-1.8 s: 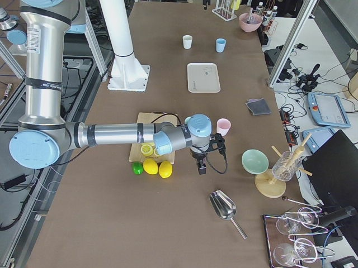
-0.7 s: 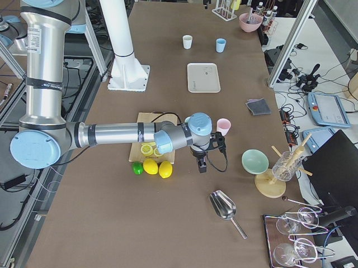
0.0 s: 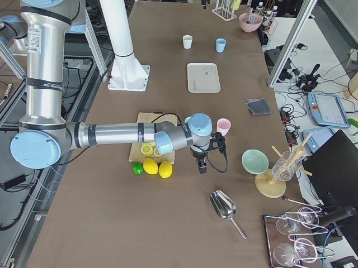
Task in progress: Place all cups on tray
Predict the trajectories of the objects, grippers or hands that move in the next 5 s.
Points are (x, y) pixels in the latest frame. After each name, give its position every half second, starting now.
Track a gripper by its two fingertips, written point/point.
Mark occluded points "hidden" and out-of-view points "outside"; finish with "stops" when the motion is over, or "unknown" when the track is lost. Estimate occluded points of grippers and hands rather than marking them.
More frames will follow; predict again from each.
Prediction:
robot's left gripper: (208, 4)/(204, 9) (207, 4)/(204, 9) (207, 4)/(204, 9) (203, 5)/(201, 9) (202, 4)/(201, 8) (202, 3)/(200, 7) (200, 3)/(198, 7) (201, 4)/(200, 8) (203, 6)/(202, 9) (202, 7)/(202, 11) (198, 17)/(198, 21)
robot's right gripper: (197, 153)/(201, 170) (197, 152)/(202, 169) (196, 147)/(202, 163) (193, 143)/(200, 160) (193, 140)/(199, 156) (194, 141)/(200, 157) (198, 140)/(203, 155) (197, 124)/(200, 138) (193, 119)/(195, 131) (192, 124)/(193, 135) (191, 127)/(191, 129)

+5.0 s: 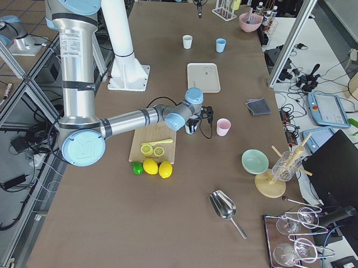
white cup: (187, 42) (187, 42) (187, 42) (187, 43) hidden hidden (198, 63) stops
green cup: (191, 125) (196, 107) (198, 92) (195, 84) stops
pink cup: (223, 127) (223, 127) (223, 127) (223, 127) (223, 127) (223, 127) (223, 127) (223, 127) (223, 127) (223, 127) (222, 111)
robot's left gripper: (199, 16)/(199, 20) (192, 26)/(191, 30) (188, 32)/(187, 36) (186, 37)/(186, 39) (190, 43)/(190, 43) (198, 52)/(198, 52) (197, 59)/(197, 60) (204, 46)/(205, 51) (212, 33)/(213, 39) (216, 28)/(216, 34) (218, 28)/(218, 34)
robot's right gripper: (191, 127)/(191, 131) (196, 112)/(196, 112) (198, 93)/(198, 93) (195, 86)/(195, 86) (194, 83)/(194, 83) (197, 79)/(196, 85) (211, 83)/(209, 96) (221, 107)/(222, 119) (223, 122)/(223, 135) (222, 129)/(223, 138) (223, 122)/(223, 123)

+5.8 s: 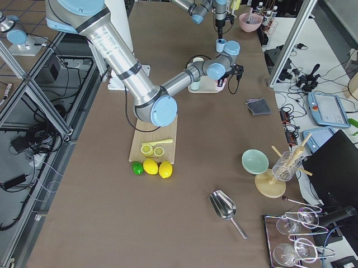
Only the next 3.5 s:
blue cup: (220, 45) hidden hidden hidden (210, 64) stops
pink cup: (220, 83) (211, 82) stops
robot's left gripper: (219, 38)/(219, 43) (220, 43)/(220, 43) (215, 53)/(215, 53) (210, 56)/(210, 59) (213, 28)/(212, 34) (210, 6)/(207, 12) outside/(202, 1) outside/(200, 0)
robot's right gripper: (217, 85)/(217, 85) (209, 82)/(209, 83) (211, 76)/(210, 85) (219, 86)/(218, 98) (222, 111)/(223, 125) (219, 139)/(222, 155) (215, 156)/(219, 174) (212, 161)/(216, 179)

